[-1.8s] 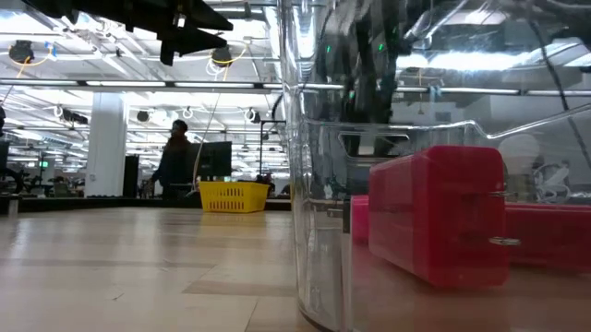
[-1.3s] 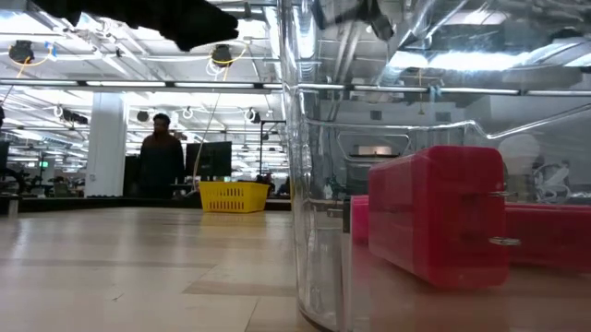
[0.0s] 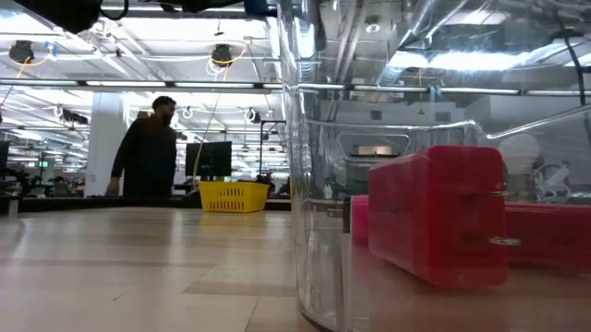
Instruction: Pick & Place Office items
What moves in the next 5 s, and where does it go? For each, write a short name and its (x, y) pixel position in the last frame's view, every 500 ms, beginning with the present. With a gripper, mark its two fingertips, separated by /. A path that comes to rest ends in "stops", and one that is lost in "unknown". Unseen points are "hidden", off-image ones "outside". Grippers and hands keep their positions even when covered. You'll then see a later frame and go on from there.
small blue office item: (260, 6) (256, 2) (257, 2) hidden (203, 52) (220, 87) (237, 140) (242, 158) (245, 164) (244, 171) (243, 172)
robot's left gripper: outside (237, 3)/outside (247, 0)/outside (235, 3)/(238, 2) (203, 27)/(206, 27) (217, 73)/(219, 70) (227, 140)/(229, 139) (241, 156)/(244, 155) (239, 154)/(242, 152) (248, 166)/(251, 164) (245, 171)/(248, 170)
robot's right gripper: outside/(257, 13) outside/(250, 9) outside/(250, 6) outside/(254, 15) (285, 46)/(305, 68) outside/(365, 23) outside/(391, 21) outside/(396, 9) outside/(397, 6) outside/(399, 6) outside/(401, 5)

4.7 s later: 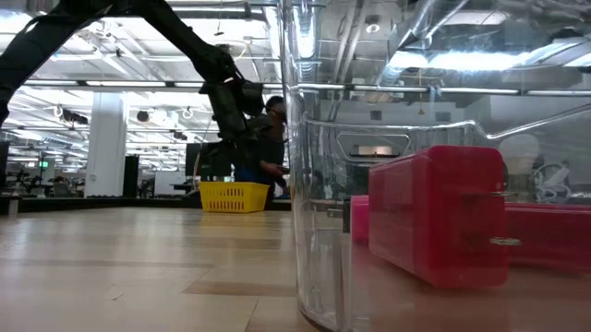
robot's left gripper: (246, 172)/(249, 171) (245, 171)/(248, 170) (243, 172)/(246, 170) (246, 172)/(251, 169) (254, 117)/(256, 114) (192, 67)/(192, 62) (159, 63)/(154, 57) (149, 70)/(144, 65) (158, 86)/(155, 82) (163, 122)/(161, 120) (175, 115)/(175, 112)
robot's right gripper: outside/(400, 5) outside/(401, 6) outside/(401, 6) outside/(403, 8) outside/(409, 7) outside outside outside outside outside outside

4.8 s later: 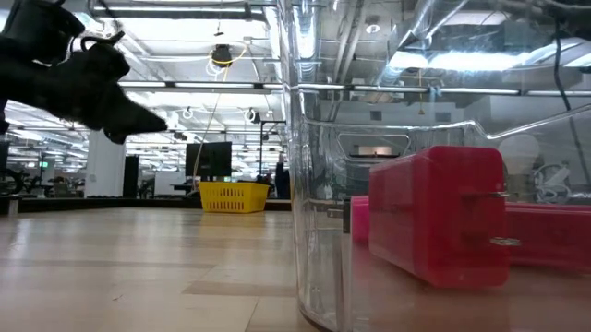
robot's left gripper: (164, 131)/(162, 129) (177, 104)/(177, 100) stops
robot's right gripper: outside outside/(474, 23) outside outside (436, 9)/(402, 39) (486, 50)/(452, 75) (480, 68)/(458, 91) (473, 80)/(454, 99) (463, 91)/(449, 112) stops

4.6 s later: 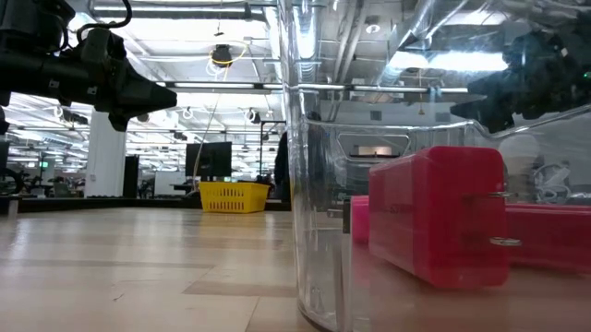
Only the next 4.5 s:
robot's left gripper: (177, 103)/(177, 99) (176, 98)/(176, 95) (157, 82)/(154, 79) (155, 76)/(151, 73) (155, 67)/(152, 64) stops

